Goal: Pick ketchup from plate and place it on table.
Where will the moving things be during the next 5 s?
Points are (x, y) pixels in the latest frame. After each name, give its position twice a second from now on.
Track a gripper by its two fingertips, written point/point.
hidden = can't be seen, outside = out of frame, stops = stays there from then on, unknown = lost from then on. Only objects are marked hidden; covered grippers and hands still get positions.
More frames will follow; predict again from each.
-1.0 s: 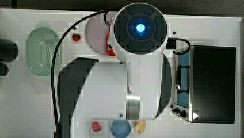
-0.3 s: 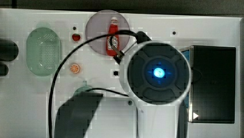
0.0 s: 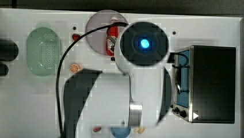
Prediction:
red ketchup bottle: (113, 38) (113, 38) hidden hidden hidden hidden hidden hidden (112, 38) hidden (138, 59)
gripper: (138, 74)/(120, 56) (129, 68)/(112, 57) (124, 56)/(107, 50) (128, 39)/(111, 37) (122, 40)/(107, 39) (119, 41)/(105, 40) (117, 38)/(107, 37) (118, 37)/(107, 37) (118, 34)/(106, 33) (131, 24)/(115, 21) (142, 64)/(128, 60)

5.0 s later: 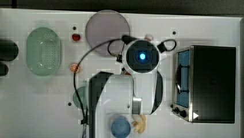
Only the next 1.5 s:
red ketchup bottle: (138, 59) (134, 77) hidden (131, 79)
gripper: (142, 66)/(128, 63) (138, 83)/(126, 80) (137, 84)/(123, 80) (138, 82)/(122, 77)

